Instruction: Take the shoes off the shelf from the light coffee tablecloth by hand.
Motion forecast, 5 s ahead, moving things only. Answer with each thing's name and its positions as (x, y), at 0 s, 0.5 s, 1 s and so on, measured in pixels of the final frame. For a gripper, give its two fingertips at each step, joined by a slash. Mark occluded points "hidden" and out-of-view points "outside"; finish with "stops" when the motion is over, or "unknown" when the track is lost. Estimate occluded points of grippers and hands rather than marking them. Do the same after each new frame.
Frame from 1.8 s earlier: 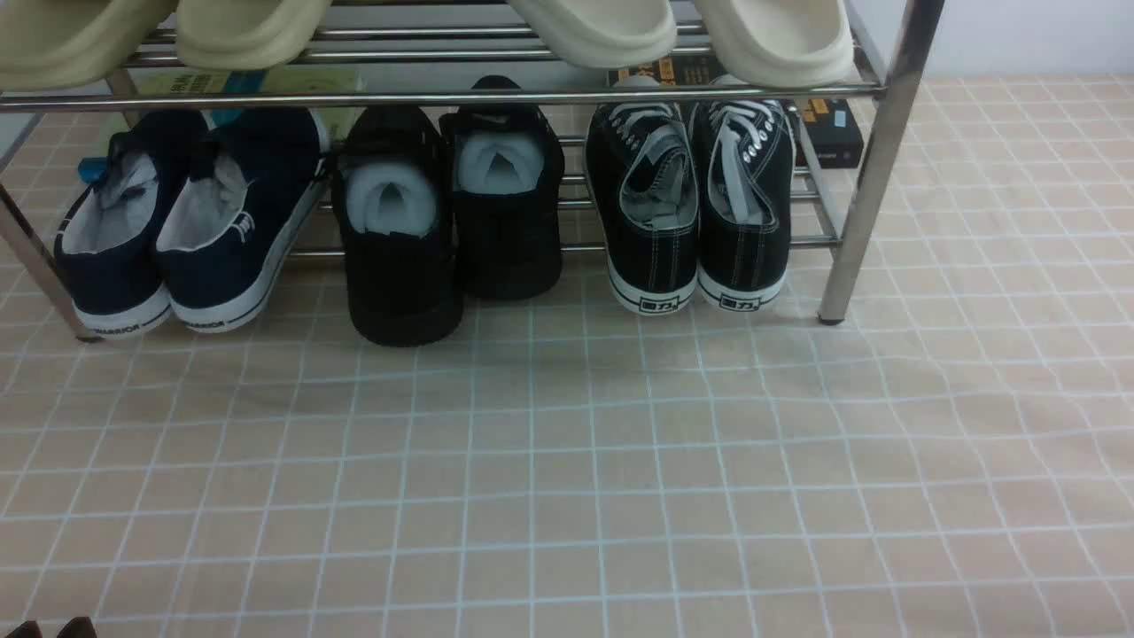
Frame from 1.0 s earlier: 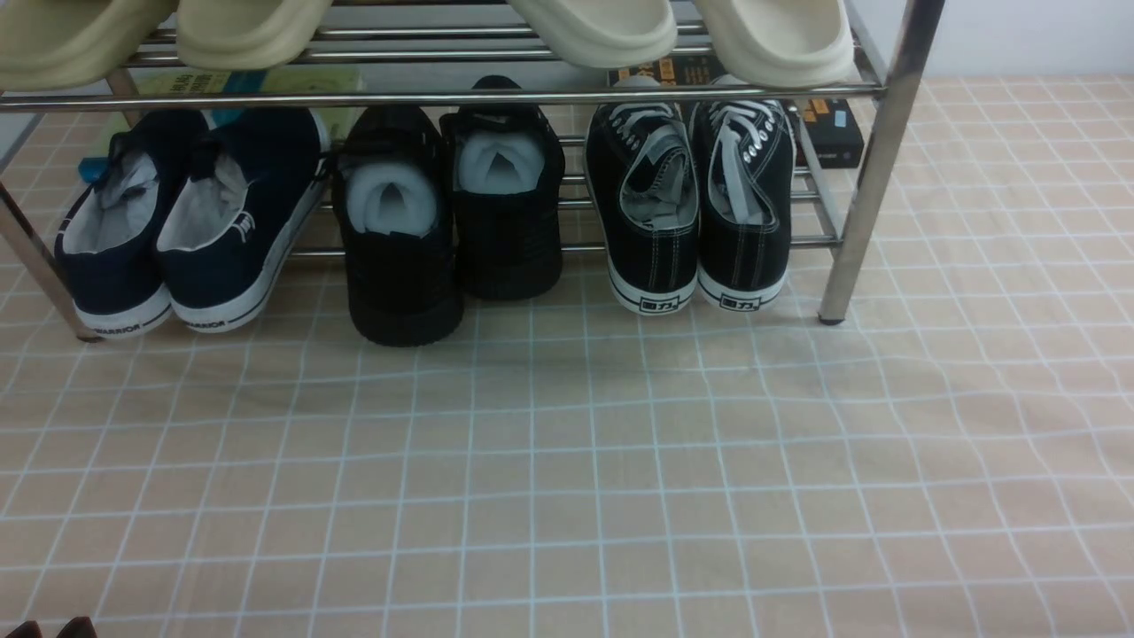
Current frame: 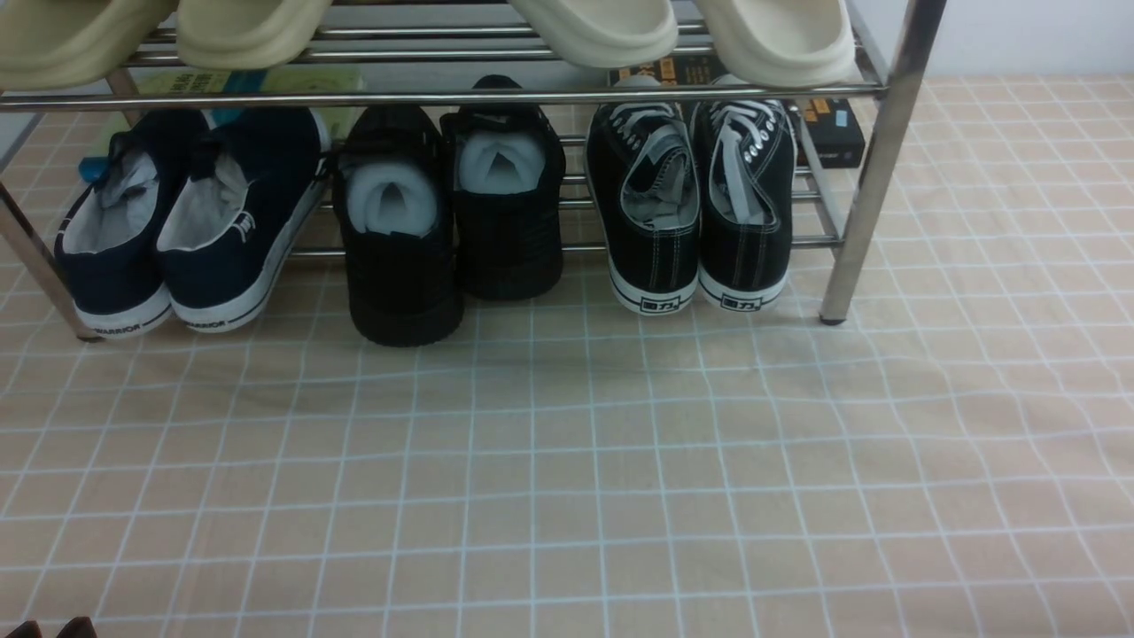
black canvas sneaker with white laces: (645, 198) (645, 198) (645, 198) (645, 198) (645, 198) (655, 273) (667, 365) (680, 458) (687, 420) (682, 412) (677, 429)
robot's right gripper: outside outside (927, 418)/(934, 418) (675, 282)/(719, 265) (595, 228)/(642, 209) (624, 224)/(626, 223) (644, 226)/(646, 224) (664, 367)/(668, 365) (697, 366)/(701, 363) (649, 426)/(667, 418) (655, 262)/(718, 239)

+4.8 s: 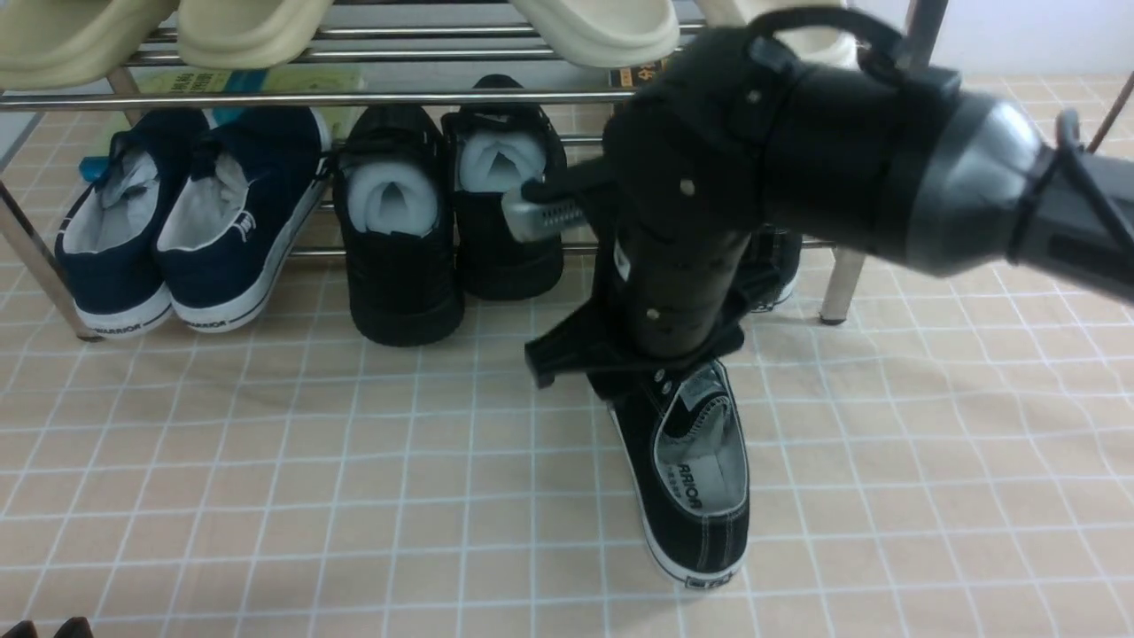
black canvas sneaker with white laces: (748, 198) (759, 207) (770, 216) (797, 250) (848, 322) (854, 360) (829, 376) (809, 393) (803, 415) stops
robot's right gripper: (614, 392)/(674, 371) (698, 186)/(757, 169) (698, 249)/(738, 237) (768, 237)/(772, 236) (868, 392)/(871, 391) (830, 431)/(833, 430) (821, 417)/(825, 415) (775, 431)/(797, 423) (808, 313)/(840, 301) outside (1061, 511)/(1062, 510)

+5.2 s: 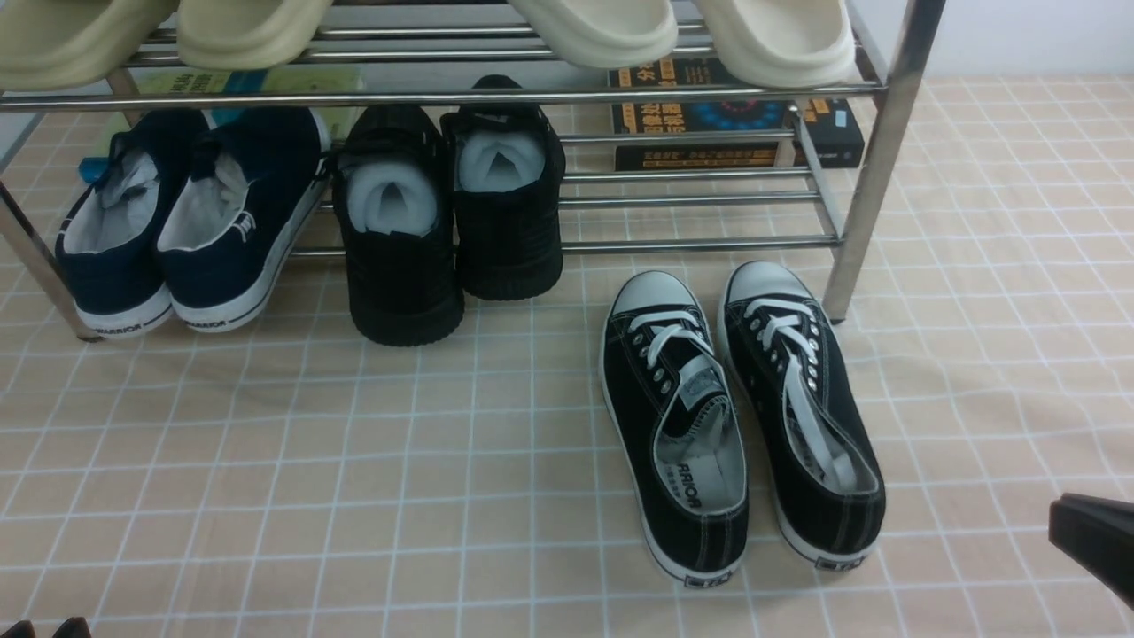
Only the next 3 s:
robot's right gripper: (1059, 526)/(1061, 524) (1073, 544)/(1077, 541) outside outside outside stops

